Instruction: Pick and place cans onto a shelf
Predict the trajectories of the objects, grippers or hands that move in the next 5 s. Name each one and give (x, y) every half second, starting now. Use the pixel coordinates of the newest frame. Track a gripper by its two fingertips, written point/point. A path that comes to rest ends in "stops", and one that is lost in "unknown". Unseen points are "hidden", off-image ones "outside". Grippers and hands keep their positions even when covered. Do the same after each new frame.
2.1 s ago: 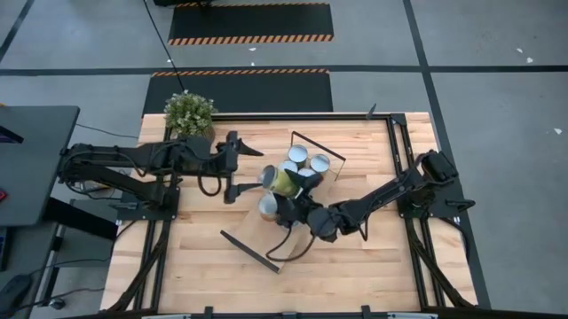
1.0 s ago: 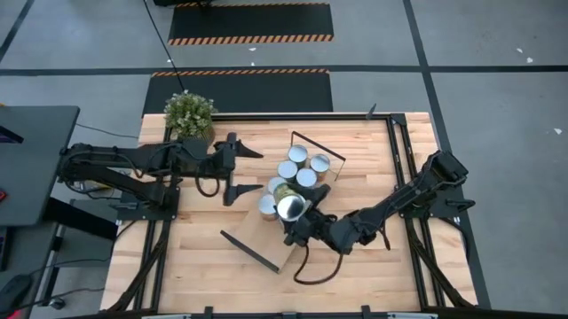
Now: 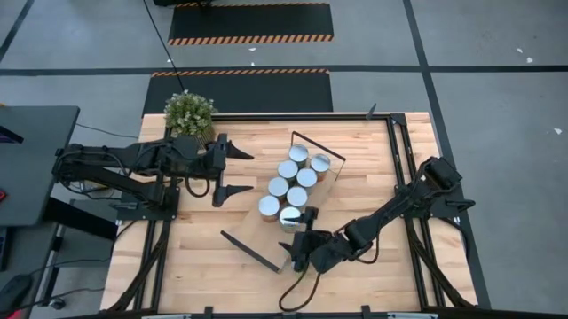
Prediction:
green pears can: hidden hidden hidden hidden hidden hidden hidden hidden hidden (321, 231) (288, 227)
robot's left gripper: (254, 158)/(254, 186) (253, 164)/(253, 192) (260, 166)/(260, 193) (259, 166)/(259, 193) (259, 166)/(259, 193) (260, 166)/(261, 192) (263, 168)/(265, 193) (263, 169)/(265, 194) (275, 180)/(272, 206) (282, 187)/(278, 214) (284, 206)/(273, 235)
robot's right gripper: (278, 242)/(283, 219) (315, 266)/(317, 242) (338, 280)/(339, 256) (344, 281)/(346, 257) (351, 280)/(353, 257) (352, 280)/(354, 257) (351, 279)/(353, 257) (352, 279)/(354, 259) (337, 259)/(342, 237) (311, 239)/(320, 217) (280, 242)/(286, 215)

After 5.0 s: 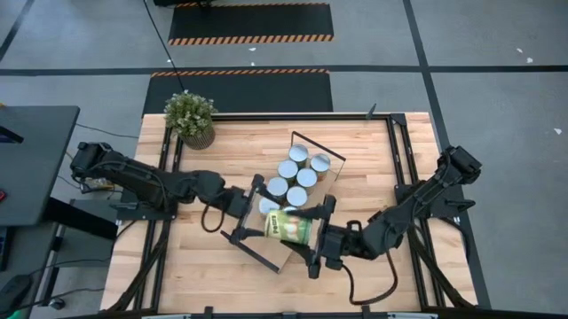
green pears can: (288, 227) (283, 222) (282, 222) (272, 231) (249, 253) (226, 276) (213, 281) (214, 260) (188, 265) (179, 270) (180, 269)
silver-topped pale green can: (290, 219) hidden hidden hidden hidden hidden (304, 222) stops
robot's left gripper: (284, 206)/(273, 235) (281, 206)/(272, 234) (281, 208)/(272, 235) (283, 203)/(275, 229) (280, 199)/(274, 221) (252, 223)/(239, 244) outside outside (206, 294)/(209, 314) (179, 282)/(190, 297) (182, 285)/(191, 302)
robot's right gripper: (280, 242)/(286, 215) (275, 236)/(280, 209) (275, 236)/(280, 209) (276, 228)/(284, 198) (293, 227)/(297, 204) (302, 249)/(304, 226) (303, 249)/(306, 226) (304, 260)/(307, 236) (312, 273)/(313, 248) stops

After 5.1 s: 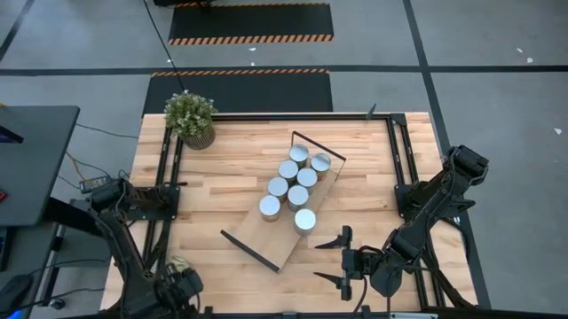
green pears can: (180, 269) (179, 269) hidden hidden hidden hidden hidden hidden hidden (257, 276) (289, 244)
robot's left gripper: (184, 289)/(192, 307) (182, 284)/(193, 308) (165, 257)/(185, 273) (165, 256)/(184, 271) (171, 260)/(188, 277) (169, 265)/(186, 282) (173, 269)/(188, 287) (175, 269)/(186, 285) (204, 274)/(212, 293) (265, 258)/(265, 286) (295, 226)/(295, 251)
robot's right gripper: (314, 273)/(315, 248) (314, 273)/(315, 248) (314, 273)/(315, 248) (314, 273)/(315, 248) (314, 274)/(315, 249) (314, 275)/(315, 250) (314, 276)/(315, 251) (314, 276)/(315, 251) (315, 282)/(315, 255) (309, 279)/(309, 252) (302, 256)/(307, 229)

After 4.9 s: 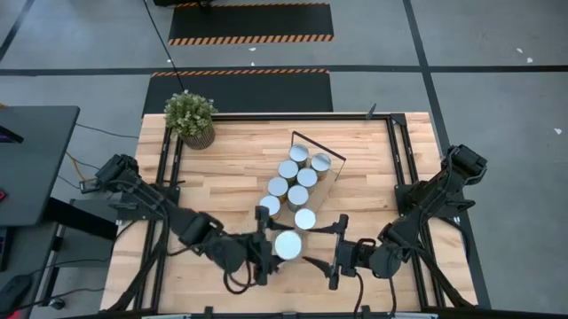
green pears can: (288, 245) (293, 237) (298, 229) (303, 221) (304, 221) (306, 221) (311, 222) (306, 227) (303, 230) stops
robot's left gripper: (293, 229)/(292, 255) (304, 221)/(302, 247) (307, 209)/(307, 235) (308, 203)/(309, 228) (309, 204)/(309, 230) (308, 198)/(310, 230) (295, 206)/(293, 239) (295, 209)/(294, 240) (300, 215)/(296, 247) (301, 215)/(298, 243) (301, 217)/(298, 243)
robot's right gripper: (302, 257)/(307, 230) (299, 244)/(307, 217) (285, 230)/(292, 203) (284, 224)/(290, 200) (286, 226)/(293, 202) (286, 224)/(294, 201) (296, 228)/(302, 204) (293, 245)/(295, 219) (287, 242)/(288, 216) stops

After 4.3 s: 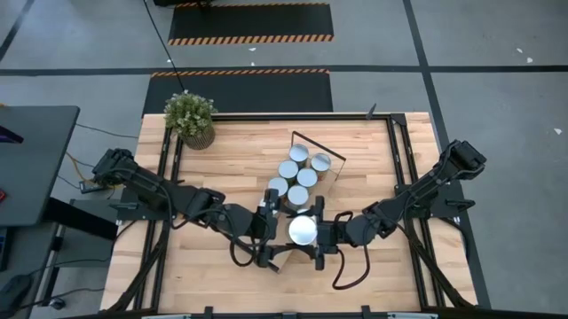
green pears can: (303, 230) (302, 230) (300, 230) (300, 230) (300, 228) (308, 236) (315, 240) (322, 245) (310, 249) (299, 253) (293, 252)
robot's left gripper: (301, 215)/(297, 246) (301, 216)/(298, 242) (301, 217)/(298, 243) (301, 216)/(298, 243) (301, 210)/(298, 241) (289, 201)/(286, 233) (286, 217)/(281, 247) (279, 234)/(273, 265) (271, 235)/(267, 266) stops
robot's right gripper: (286, 244)/(286, 218) (284, 242)/(285, 216) (285, 245)/(288, 214) (285, 239)/(289, 214) (285, 238)/(289, 212) (291, 244)/(295, 218) (304, 274)/(305, 249) (315, 255)/(321, 234) (301, 248)/(306, 227) (287, 266)/(291, 244) (274, 256)/(281, 236)

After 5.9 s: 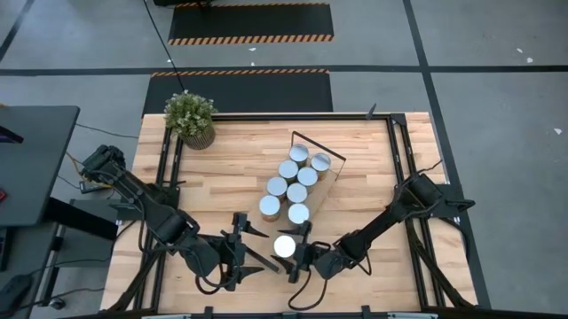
green pears can: (285, 247) (285, 240) (285, 239) (284, 237) (283, 235) (280, 231) stops
robot's left gripper: (268, 236)/(264, 268) (268, 236)/(264, 268) (268, 236)/(264, 267) (269, 235)/(264, 267) (267, 236)/(263, 267) (266, 236)/(262, 267) (266, 236)/(262, 267) (261, 207)/(265, 235) (250, 161)/(262, 181) (253, 157)/(265, 174) (262, 161)/(271, 180)
robot's right gripper: (271, 254)/(278, 230) (268, 245)/(275, 221) (266, 243)/(274, 219) (267, 229)/(277, 205) (296, 243)/(303, 217) (295, 245)/(306, 224) (291, 246)/(301, 224) (303, 238)/(311, 215) (309, 232)/(318, 209) (312, 230)/(321, 207) (315, 227)/(323, 204)

